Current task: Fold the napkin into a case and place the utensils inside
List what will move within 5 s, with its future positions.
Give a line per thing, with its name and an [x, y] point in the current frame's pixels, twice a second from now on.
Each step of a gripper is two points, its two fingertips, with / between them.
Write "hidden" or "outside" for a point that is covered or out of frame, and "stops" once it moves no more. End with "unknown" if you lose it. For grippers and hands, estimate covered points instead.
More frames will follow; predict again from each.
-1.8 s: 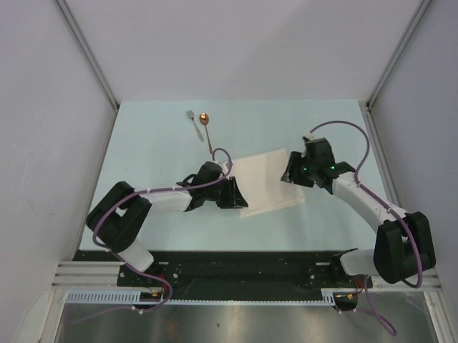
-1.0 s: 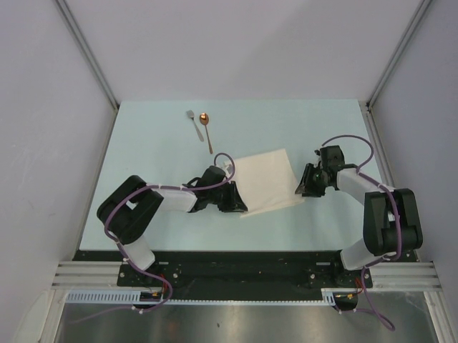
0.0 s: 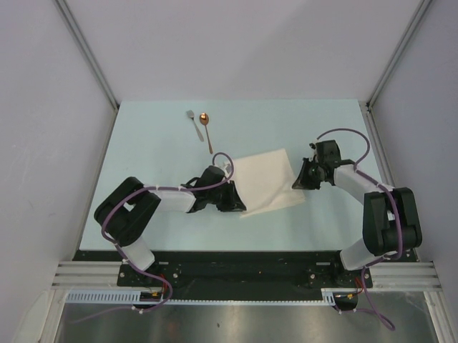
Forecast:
robot's left gripper: [243, 209]/[246, 208] [242, 211]/[244, 210] [241, 211]/[243, 211] [241, 212]/[243, 211] [236, 214]/[238, 213] [233, 215]/[235, 214] [244, 197]/[246, 197] [246, 199]/[247, 199] [243, 209]/[244, 208] [243, 210]/[244, 210] [245, 203]/[247, 203]
robot's right gripper: [293, 187]/[293, 187] [259, 169]/[259, 169] [244, 164]/[244, 164] [239, 163]/[239, 163] [236, 163]/[236, 163] [234, 165]/[234, 165] [229, 158]/[235, 160] [262, 150]/[264, 151] [268, 160]/[269, 161] [276, 147]/[277, 148] [281, 144]/[285, 148]

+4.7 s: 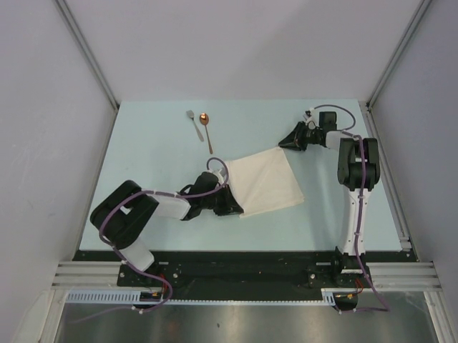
robot's left gripper: [242, 211]/[243, 211] [246, 205]/[247, 205] [243, 213]/[243, 213] [243, 213]/[243, 213] [225, 182]/[236, 179] [195, 172]/[207, 166] [225, 161]/[231, 160] [229, 162]/[235, 162] [231, 161]/[231, 161] stops
robot's right gripper: [280, 144]/[281, 146] [265, 156]/[269, 159] [249, 184]/[251, 186] [259, 161]/[261, 164] [258, 148]/[273, 152] [239, 186]/[253, 184] [255, 196]/[261, 197] [249, 196]/[253, 197] [242, 201]/[247, 202] [233, 197]/[238, 196] [235, 209]/[241, 207]

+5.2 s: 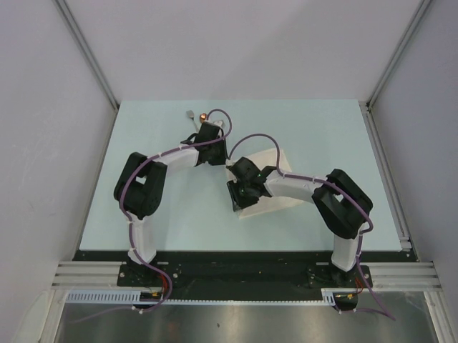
white cloth napkin: [263, 183] [263, 183] [264, 183] [264, 184] [264, 184] [264, 184] [264, 184] [265, 184] [257, 187] [233, 191] [157, 189]
robot's left gripper: [229, 162]/[229, 162] [229, 166]/[229, 165] [226, 166]/[228, 166] [220, 171]/[233, 166] [217, 177]/[232, 169] [226, 173]/[242, 166] [222, 177]/[236, 170] [224, 176]/[235, 169] [228, 172]/[228, 172] [207, 158]/[207, 158] [170, 140]/[170, 140]
robot's right gripper: [235, 210]/[241, 208] [235, 211]/[242, 207] [239, 205]/[239, 205] [246, 208]/[246, 208] [246, 206]/[246, 206] [246, 208]/[246, 208] [246, 205]/[246, 205] [246, 206]/[246, 206] [246, 206]/[246, 206] [215, 210]/[215, 210] [170, 203]/[170, 203]

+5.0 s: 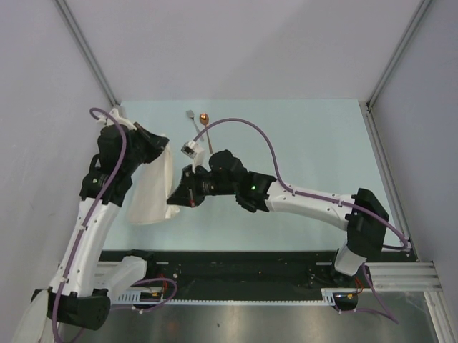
white cloth napkin: [152, 187] [207, 213] [231, 202] [236, 199] stops
robot's left gripper: [167, 139]/[167, 139] [232, 179]/[232, 179] [259, 172]/[260, 172] [253, 156]/[268, 154] [259, 210]/[275, 214] [258, 219]/[273, 223] [260, 224]/[272, 228] [267, 222]/[269, 223] [265, 221]/[273, 224] [263, 225]/[265, 225] [271, 223]/[271, 223]
robot's right gripper: [168, 203]/[168, 203] [241, 225]/[241, 225] [264, 217]/[264, 217] [278, 203]/[289, 209] [269, 176]/[275, 178] [264, 172]/[269, 174] [266, 174]/[268, 174] [267, 174]/[267, 174] stops

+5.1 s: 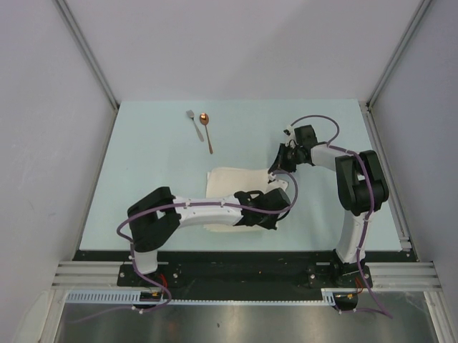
white cloth napkin: [240, 199] [244, 201] [244, 202] [244, 202] [244, 202] [244, 202] [245, 202] [246, 202] stops
robot's left gripper: [273, 223]/[273, 223] [278, 222]/[278, 222] [273, 203]/[283, 206] [271, 167]/[280, 169] [268, 168]/[280, 172] [270, 168]/[281, 173] [267, 168]/[277, 172] [264, 168]/[275, 172] [262, 166]/[274, 171] [268, 170]/[269, 170] [259, 161]/[271, 165]
robot's right gripper: [270, 172]/[270, 172] [274, 173]/[279, 175] [280, 205]/[285, 208] [274, 223]/[279, 224] [278, 224]/[283, 225] [278, 226]/[280, 227] [278, 227]/[278, 227] [283, 224]/[283, 224] [284, 228]/[284, 228] [285, 228]/[285, 228] [285, 226]/[290, 228]

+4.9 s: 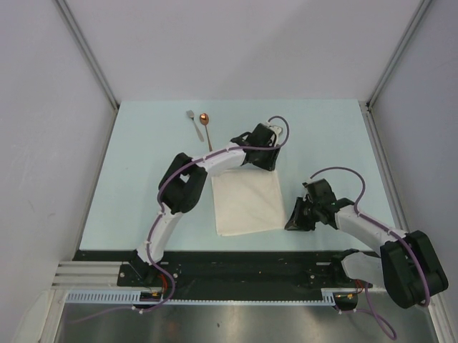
robot's left gripper: [265, 165]/[274, 168] [213, 153]/[219, 153] [214, 170]/[217, 169] [215, 175]/[220, 173] [214, 175]/[218, 174] [214, 174]/[215, 174] [207, 175]/[207, 175] [189, 160]/[197, 158] [179, 169]/[188, 165] [182, 174]/[190, 170] [181, 174]/[190, 170]
robot's right gripper: [286, 227]/[287, 228] [278, 189]/[290, 193] [273, 168]/[279, 171] [272, 167]/[278, 170] [271, 169]/[277, 172] [274, 170]/[274, 170] [274, 169]/[274, 169] [272, 160]/[286, 162] [220, 195]/[237, 191] [214, 207]/[226, 204] [222, 206]/[222, 206]

